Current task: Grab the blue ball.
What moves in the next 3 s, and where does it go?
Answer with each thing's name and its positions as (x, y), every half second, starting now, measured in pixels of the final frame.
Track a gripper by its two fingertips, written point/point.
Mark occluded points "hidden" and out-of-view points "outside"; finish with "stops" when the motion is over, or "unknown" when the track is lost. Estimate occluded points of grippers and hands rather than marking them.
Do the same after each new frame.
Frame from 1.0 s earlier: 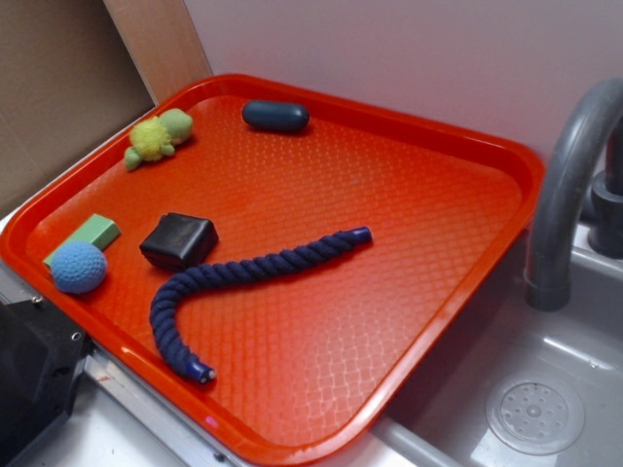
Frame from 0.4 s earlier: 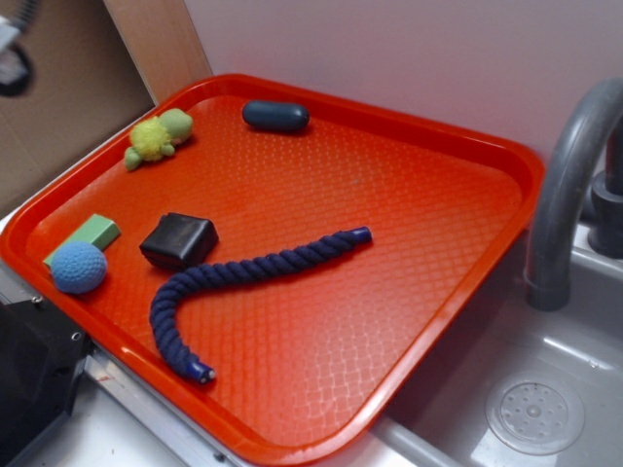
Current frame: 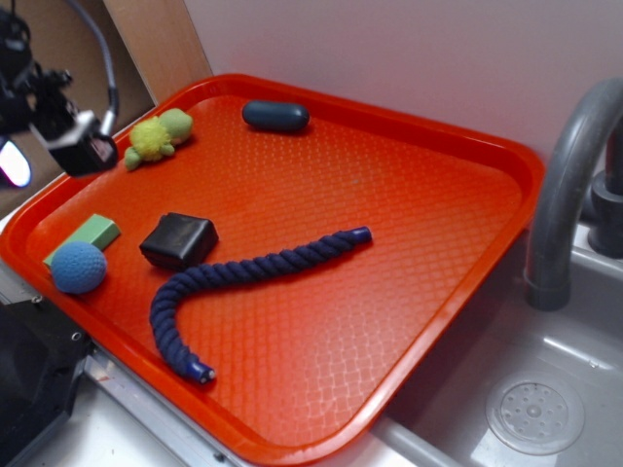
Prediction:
blue dimpled ball: (79, 268) (76, 265) (55, 266) (52, 267) (43, 244) (33, 214) (43, 108)
green rectangular block: (82, 244) (81, 243) (81, 241) (93, 245) stops
black robot gripper: (21, 184)/(80, 173) (41, 246)/(96, 238) (29, 267)/(80, 267) (29, 267)/(77, 268) (23, 244)/(69, 245) (15, 216)/(60, 216) (29, 117)/(68, 119)

